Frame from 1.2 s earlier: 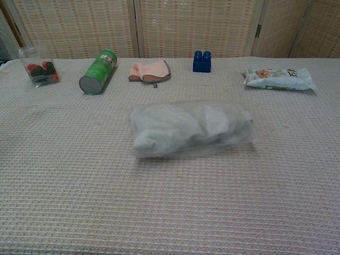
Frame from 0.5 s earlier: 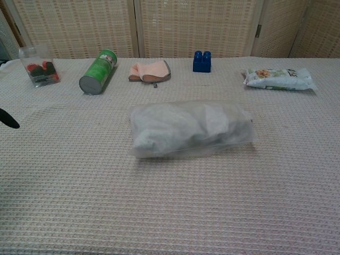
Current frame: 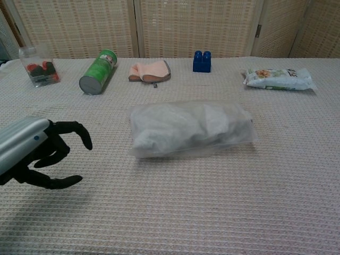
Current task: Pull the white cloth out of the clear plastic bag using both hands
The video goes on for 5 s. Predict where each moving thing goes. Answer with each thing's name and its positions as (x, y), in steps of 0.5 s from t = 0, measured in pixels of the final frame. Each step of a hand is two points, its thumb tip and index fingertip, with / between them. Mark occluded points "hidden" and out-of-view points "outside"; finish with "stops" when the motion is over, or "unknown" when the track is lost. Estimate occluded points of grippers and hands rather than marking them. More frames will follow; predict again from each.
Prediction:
clear plastic bag: (191, 128) (191, 128) (192, 128) (194, 128) (192, 127) (188, 128) (186, 127) (185, 126) (184, 125) (183, 124) (161, 116)
white cloth: (190, 127) (190, 127) (191, 127) (193, 127) (192, 126) (188, 127) (186, 126) (185, 125) (184, 124) (183, 123) (211, 122)
left robot hand: (82, 177)/(90, 149) (117, 169)/(124, 145) (133, 161)/(137, 144) (140, 152)/(141, 144) (138, 145)/(137, 142) (130, 142)/(130, 139) (126, 139)/(125, 136) (123, 135)/(123, 132) (122, 131)/(121, 128) (119, 129)/(119, 125) (94, 121)/(95, 118)
right robot hand: outside outside outside outside outside (295, 123)/(282, 103) (273, 125)/(262, 107) (250, 125)/(246, 116) (243, 120)/(241, 117) (246, 117)/(245, 113) outside

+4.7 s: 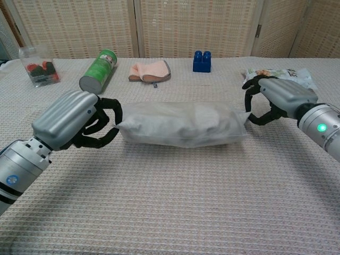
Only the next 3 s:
clear plastic bag: (182, 124) (147, 110) (116, 111) (107, 121) (106, 127) stops
white cloth: (183, 123) (229, 122) (271, 120) (280, 121) stops
left robot hand: (118, 128)/(118, 125) (79, 117)/(79, 113) (44, 111)/(44, 107) (36, 127)/(48, 89) (24, 141)/(49, 79) outside outside

